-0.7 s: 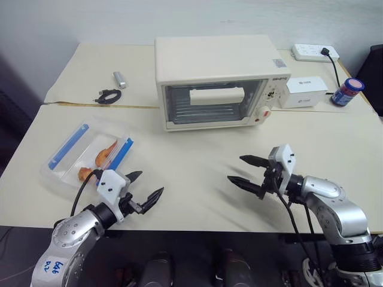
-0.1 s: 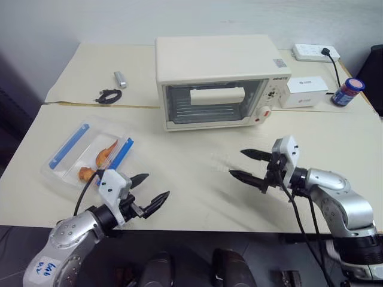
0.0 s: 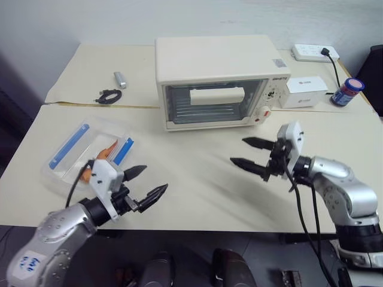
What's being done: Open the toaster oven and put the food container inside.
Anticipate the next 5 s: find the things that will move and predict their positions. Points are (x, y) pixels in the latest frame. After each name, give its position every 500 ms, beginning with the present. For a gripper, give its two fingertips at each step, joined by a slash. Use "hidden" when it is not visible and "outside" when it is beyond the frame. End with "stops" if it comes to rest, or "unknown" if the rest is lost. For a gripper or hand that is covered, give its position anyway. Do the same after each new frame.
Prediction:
glass toaster oven door: (212, 105) (211, 107) (211, 112) (214, 123) (214, 134) (211, 148) stops
clear food container with blue clips: (87, 155) (87, 155) (87, 155) (87, 155) (87, 155) (87, 155) (87, 155) (87, 155) (87, 155) (84, 157) (107, 155)
left gripper: (147, 166)/(168, 184) (134, 138)/(156, 160) (134, 107)/(151, 124) (158, 97)/(164, 104) (179, 128)/(181, 132) (174, 143)/(178, 148) (113, 112)/(131, 116) (28, 163)/(63, 151) (31, 187)/(54, 177) (55, 178)/(61, 181) (74, 170)/(80, 174)
right gripper: (242, 139)/(230, 158) (235, 116)/(223, 135) (231, 112)/(219, 130) (235, 129)/(223, 149) (251, 137)/(240, 159) (267, 139)/(260, 165) (246, 123)/(245, 152) (228, 122)/(234, 151) (222, 123)/(229, 153) (227, 123)/(231, 155) (235, 124)/(236, 155)

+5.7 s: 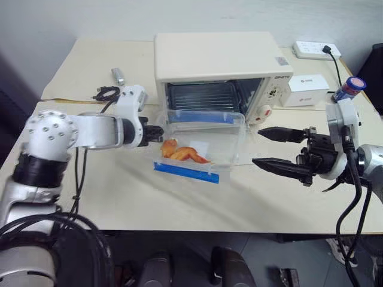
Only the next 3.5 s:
glass toaster oven door: (211, 148) (211, 148) (211, 148) (211, 148) (211, 148) (211, 144) (211, 137) (211, 116)
clear food container with blue clips: (199, 144) (208, 143) (206, 134) (204, 120) (202, 106) (202, 101) stops
left gripper: (163, 131)/(163, 139) (183, 111)/(183, 116) (185, 95)/(186, 98) (184, 107)/(185, 110) (183, 119)/(184, 122) (170, 112)/(173, 121) (152, 104)/(158, 125) (132, 96)/(141, 126)
right gripper: (257, 132)/(252, 160) (271, 135)/(261, 160) (262, 134)/(253, 150) (242, 126)/(236, 136) (222, 118)/(219, 122) (225, 120)/(223, 122) (241, 128)/(239, 131) (274, 110)/(267, 118)

